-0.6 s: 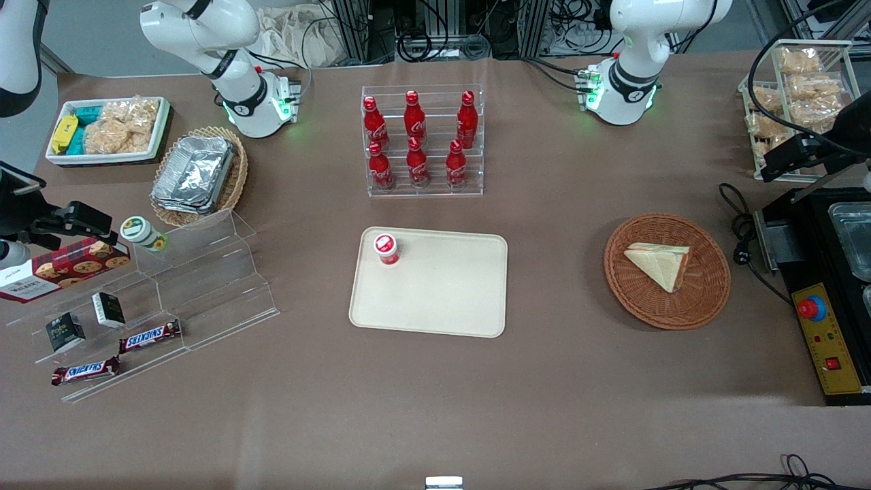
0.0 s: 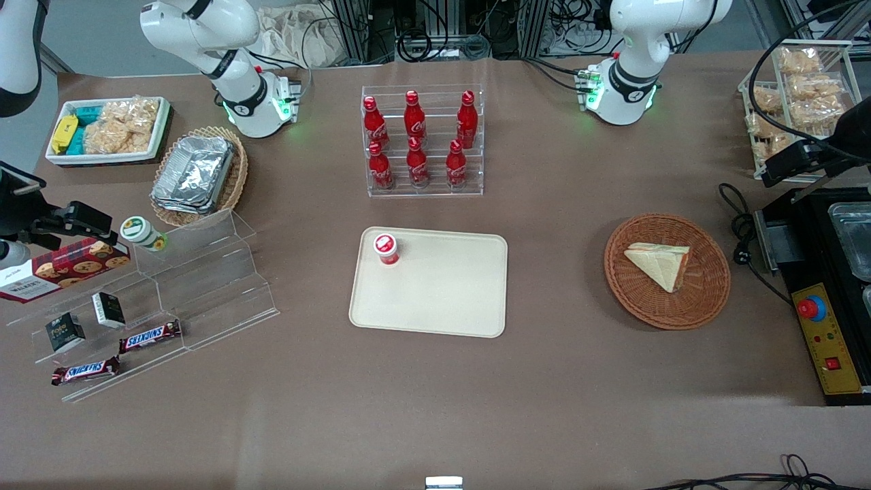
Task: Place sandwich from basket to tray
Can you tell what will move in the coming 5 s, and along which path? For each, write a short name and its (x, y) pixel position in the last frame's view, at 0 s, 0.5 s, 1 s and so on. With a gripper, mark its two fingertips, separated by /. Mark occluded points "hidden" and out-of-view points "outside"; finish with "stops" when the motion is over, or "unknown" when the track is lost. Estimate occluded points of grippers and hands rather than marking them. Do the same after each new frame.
triangular wrapped sandwich: (660, 263) (660, 263) (660, 263) (660, 263) (660, 263) (665, 267) (705, 245) (683, 185) (576, 185) hidden hidden
gripper: (767, 189)/(822, 180) (759, 220)/(806, 207) (713, 252)/(748, 236) (678, 270)/(707, 253) (666, 278)/(690, 260) (674, 279)/(682, 272) (716, 256)/(721, 253) (692, 194)/(700, 192) (558, 206)/(566, 204) (503, 259)/(510, 258) (492, 285)/(498, 284)

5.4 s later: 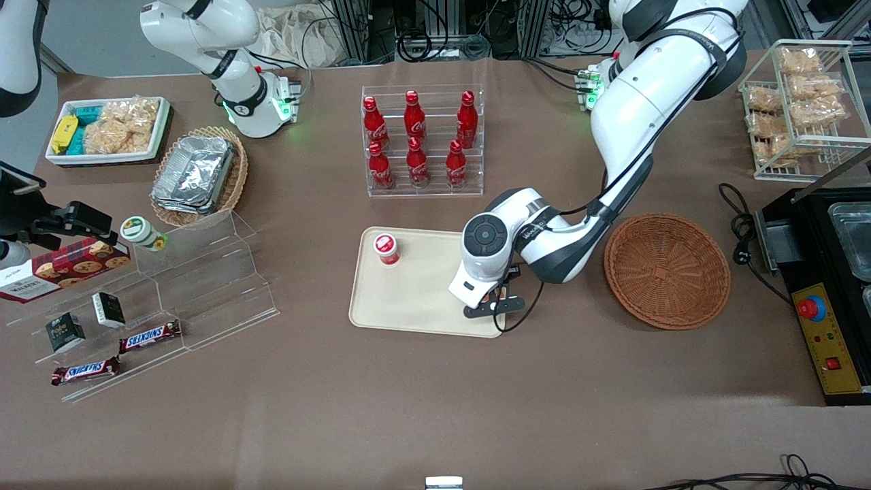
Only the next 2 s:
gripper: (484, 289)/(495, 287) (471, 300)/(506, 290) (501, 295)/(540, 275) (585, 275)/(628, 250) (659, 249)/(708, 229)

